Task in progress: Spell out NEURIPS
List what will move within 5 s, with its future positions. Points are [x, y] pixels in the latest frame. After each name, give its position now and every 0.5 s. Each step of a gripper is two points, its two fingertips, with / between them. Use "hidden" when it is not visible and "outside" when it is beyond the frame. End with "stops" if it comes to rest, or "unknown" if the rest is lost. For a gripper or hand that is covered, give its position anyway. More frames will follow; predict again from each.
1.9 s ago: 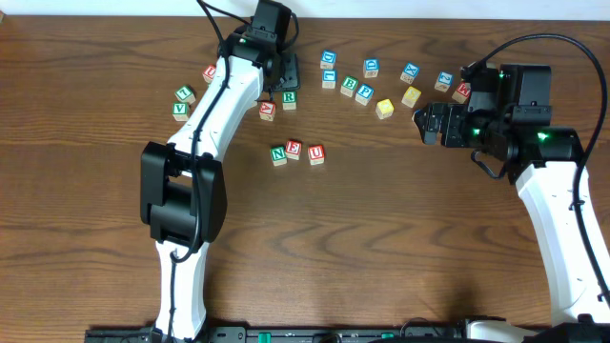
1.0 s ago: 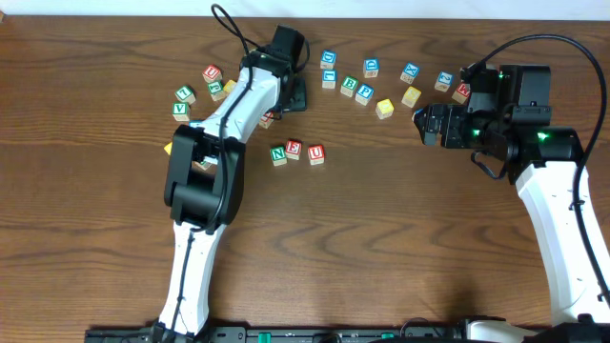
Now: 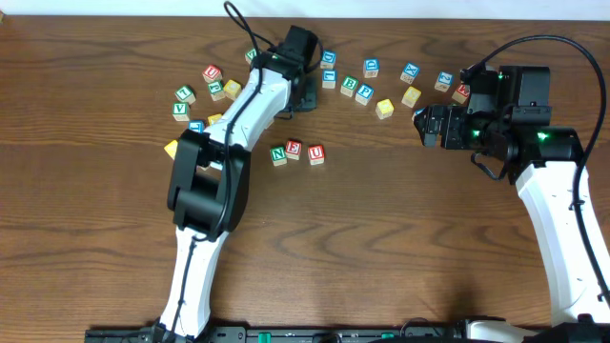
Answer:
robot's left gripper: [290, 99]/[302, 100] [321, 127]/[334, 129] [329, 144]/[342, 146] [328, 144]/[341, 146] [321, 148]/[341, 149] [321, 146]/[342, 146] [318, 111]/[341, 112] [290, 93]/[314, 94] [251, 89]/[276, 87] [226, 89]/[251, 87] [210, 94]/[235, 91]
robot's right gripper: [416, 120]/[461, 122] [416, 120]/[460, 122] [415, 122]/[460, 124] [415, 123]/[460, 125] [415, 123]/[460, 125] [415, 123]/[460, 125] [415, 123]/[460, 125] [416, 116]/[461, 119] [412, 110]/[453, 112] [397, 104]/[441, 105] [412, 95]/[458, 99]

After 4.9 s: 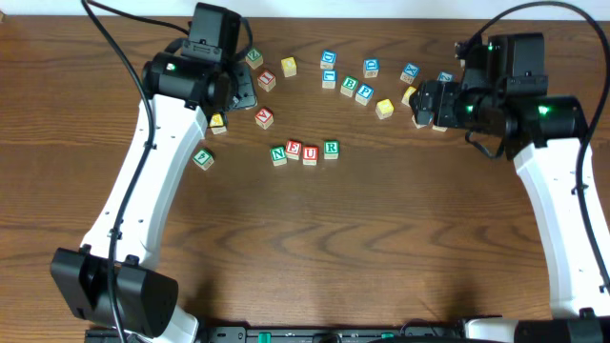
robot's left gripper: [215, 92]/[240, 89] [204, 97]/[229, 93] [204, 96]/[229, 92] [204, 96]/[229, 92] [204, 96]/[229, 92] [204, 96]/[229, 91] [197, 90]/[222, 83] [164, 92]/[188, 82] [145, 96]/[169, 85] stops
robot's right gripper: [411, 99]/[457, 104] [418, 93]/[465, 101] [430, 90]/[477, 100] [432, 91]/[479, 102] [417, 87]/[464, 96] [413, 82]/[459, 91] [407, 87]/[447, 99] [408, 90]/[446, 102] [409, 89]/[444, 101] [408, 87]/[444, 101] [403, 87]/[440, 101]

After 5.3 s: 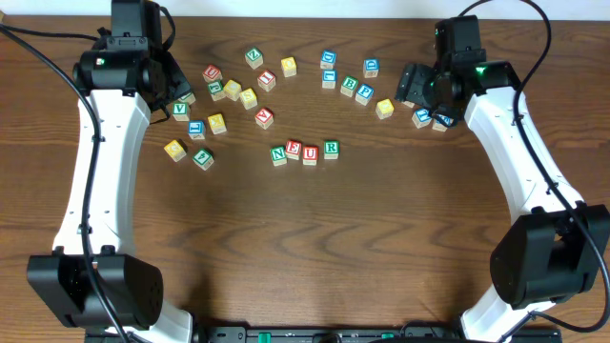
robot's left gripper: [145, 97]/[169, 85] [180, 68]/[203, 56] [241, 63]/[263, 51] [254, 74]/[275, 62] [255, 82]/[273, 72] [260, 83]/[276, 74] [260, 85]/[275, 76] [260, 84]/[274, 76] [262, 81]/[271, 77] [258, 78]/[268, 74] [307, 122]/[319, 122]
robot's right gripper: [401, 87]/[438, 100] [397, 86]/[435, 99] [396, 92]/[434, 105] [396, 97]/[435, 109] [396, 100]/[435, 113] [396, 100]/[436, 113] [396, 101]/[436, 112] [396, 102]/[436, 113] [395, 101]/[436, 113] [395, 100]/[436, 111] [435, 95]/[475, 113]

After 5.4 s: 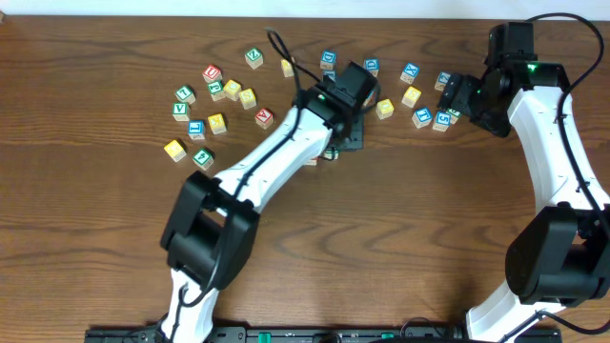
robot's left gripper: [335, 136]/[347, 137] [342, 145]/[354, 145] [343, 148]/[354, 148] [343, 148]/[354, 148] [340, 148]/[358, 149] [331, 141]/[349, 143] [270, 71]/[293, 70] [181, 81]/[203, 75] [168, 90]/[191, 83] stops
robot's right gripper: [444, 102]/[483, 121] [444, 104]/[483, 124] [443, 107]/[483, 126] [443, 108]/[483, 127] [443, 108]/[483, 127] [443, 108]/[483, 126] [429, 103]/[468, 116] [383, 53]/[418, 63] [358, 72]/[383, 80] [356, 85]/[377, 92] [359, 88]/[378, 95]

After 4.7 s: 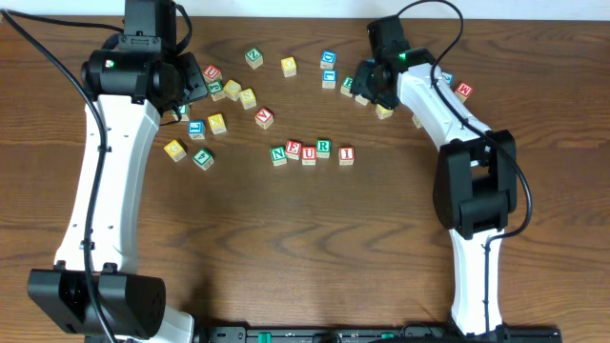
blue P block: [364, 94] [364, 94] [366, 96] [367, 98] [366, 108] [363, 119] [363, 119] [363, 119] [324, 106] [311, 100] [308, 99]
robot's left gripper: [167, 91]/[190, 84] [167, 91]/[190, 85] [165, 92]/[192, 84] [163, 92]/[193, 84] [163, 92]/[194, 84] [162, 92]/[195, 83] [162, 92]/[195, 83] [162, 93]/[195, 83] [162, 93]/[195, 83] [162, 93]/[195, 83] [152, 92]/[186, 83]
robot's right gripper: [356, 86]/[376, 93] [359, 86]/[378, 93] [363, 93]/[373, 97] [363, 97]/[374, 100] [370, 117]/[382, 118] [356, 107]/[374, 104] [353, 116]/[370, 108] [359, 119]/[368, 115] [360, 142]/[367, 141] [344, 112]/[361, 110] [289, 92]/[314, 87]

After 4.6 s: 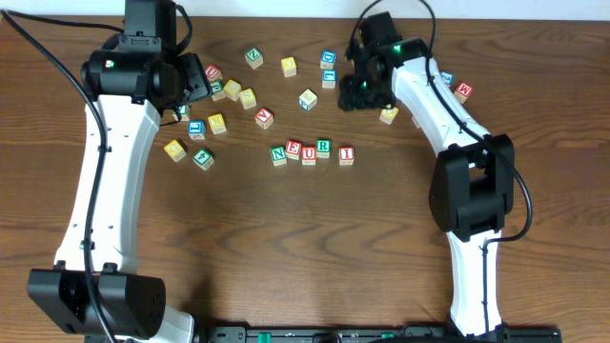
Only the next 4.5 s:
blue P block: [308, 99] [308, 99] hidden hidden hidden hidden hidden hidden hidden [332, 105]
robot's right gripper: [338, 99]/[358, 97] [283, 94]/[309, 88] [295, 100]/[317, 97] [303, 102]/[315, 101] [291, 79]/[314, 77] [291, 67]/[313, 66] [295, 68]/[311, 67] [302, 69]/[311, 69] [306, 81]/[314, 81] [325, 106]/[335, 104]

